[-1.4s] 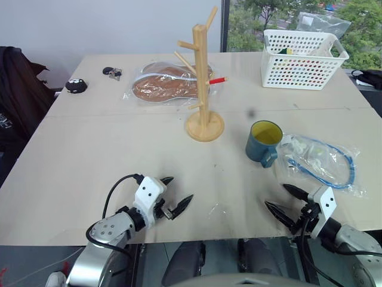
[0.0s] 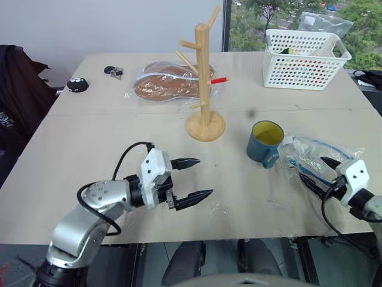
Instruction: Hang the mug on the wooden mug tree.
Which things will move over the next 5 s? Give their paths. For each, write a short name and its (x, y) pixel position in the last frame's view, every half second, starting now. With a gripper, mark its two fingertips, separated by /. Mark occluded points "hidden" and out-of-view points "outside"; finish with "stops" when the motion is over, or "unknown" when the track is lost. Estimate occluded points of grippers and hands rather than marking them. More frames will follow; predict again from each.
blue mug with yellow interior: (263, 142) (263, 142) (263, 142) (263, 142) (264, 140) (265, 139) (265, 147) (256, 133) (245, 116) (235, 103) (224, 94)
clear plastic bag with blue cable: (320, 160) (326, 151) (333, 142) (341, 133) (343, 136) stops
left gripper: (201, 161)/(213, 190) (205, 156)/(218, 186) (206, 151)/(221, 182) (208, 147)/(224, 177) (214, 142)/(228, 174) (215, 143)/(229, 174) (214, 142)/(228, 174) (202, 127)/(221, 153) (181, 105)/(209, 124) (178, 102)/(209, 119) (174, 99)/(208, 115)
right gripper: (320, 157)/(298, 173) (318, 155)/(297, 171) (318, 155)/(297, 169) (319, 154)/(296, 168) (278, 153)/(265, 159) (273, 152)/(265, 156) (278, 151)/(273, 155) (270, 125)/(268, 130) (257, 97)/(256, 103) (242, 80)/(241, 86) (225, 69)/(225, 74)

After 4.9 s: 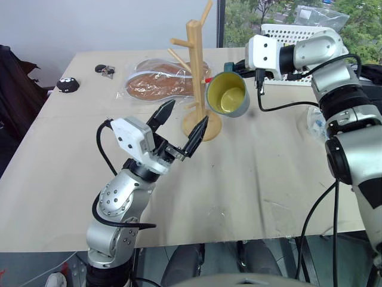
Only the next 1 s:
blue mug with yellow interior: (228, 93) (218, 98) (214, 103)
left gripper: (175, 99)/(208, 116) (173, 100)/(207, 115) (169, 105)/(202, 118)
right gripper: (230, 67)/(230, 72) (237, 48)/(232, 69) (261, 47)/(251, 78)

